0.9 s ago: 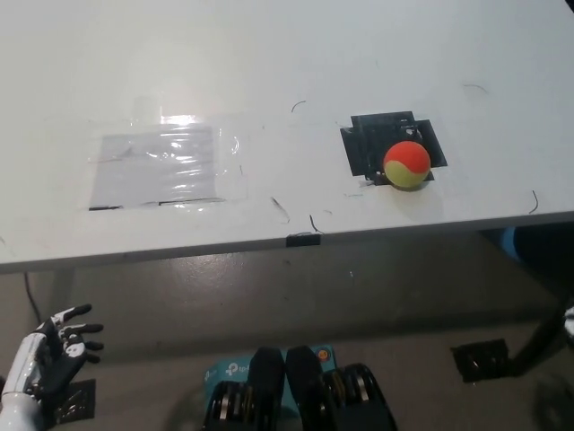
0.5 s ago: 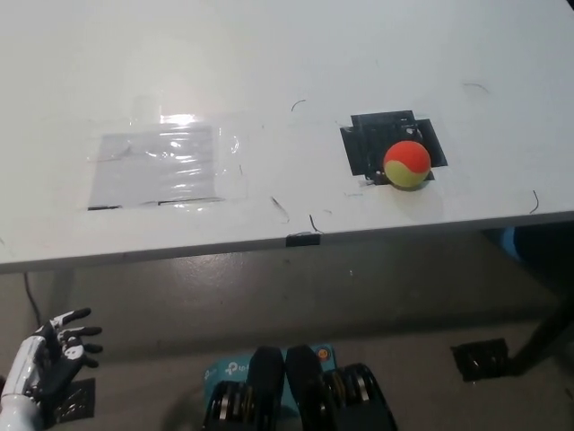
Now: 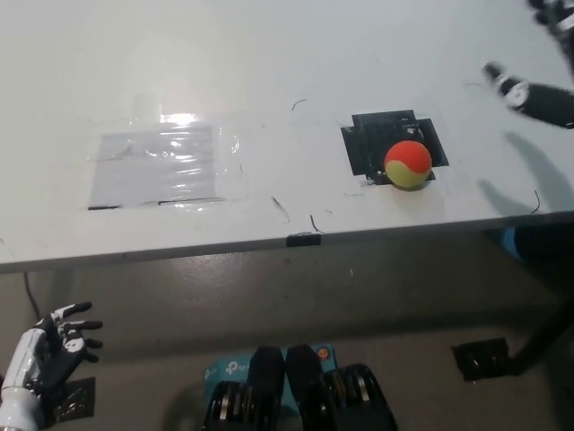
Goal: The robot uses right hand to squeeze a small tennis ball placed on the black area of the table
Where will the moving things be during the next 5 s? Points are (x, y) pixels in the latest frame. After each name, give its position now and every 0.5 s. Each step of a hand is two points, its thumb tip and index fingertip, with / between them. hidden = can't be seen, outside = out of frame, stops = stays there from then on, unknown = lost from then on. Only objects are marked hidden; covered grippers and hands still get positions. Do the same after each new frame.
orange and yellow tennis ball: (407, 165) (407, 165) (407, 165) (407, 164) (391, 175) (422, 173) (435, 174) (442, 187) (447, 182) (492, 142) (530, 95)
left hand: (74, 331)/(91, 304) (74, 330)/(90, 302) (75, 327)/(93, 300) (76, 314)/(92, 286) (78, 307)/(93, 279) (80, 294)/(97, 267) (81, 281)/(98, 253) (86, 281)/(104, 253) (91, 286)/(110, 257) stops
right hand: (487, 66)/(524, 0) (423, 121)/(446, 38) (393, 145)/(409, 65) (394, 175)/(403, 99) (367, 195)/(373, 124) (398, 185)/(398, 129) (407, 184)/(409, 147) (413, 185)/(422, 162) (424, 166)/(432, 156) (488, 115)/(476, 114) (548, 59)/(514, 60)

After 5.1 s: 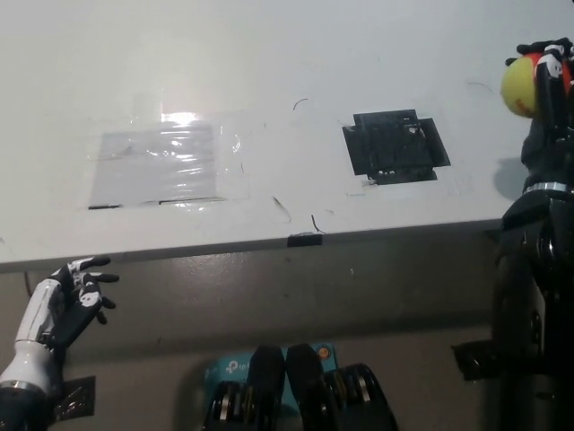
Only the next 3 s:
orange and yellow tennis ball: (533, 85) (523, 93) (475, 136) (432, 174) (421, 171) (418, 166) (437, 173)
right hand: (554, 48)/(518, 48) (544, 57)/(507, 58) (465, 105)/(450, 104) (404, 169)/(413, 149) (389, 175)/(384, 119) (370, 168)/(358, 97) (375, 108)/(368, 41)

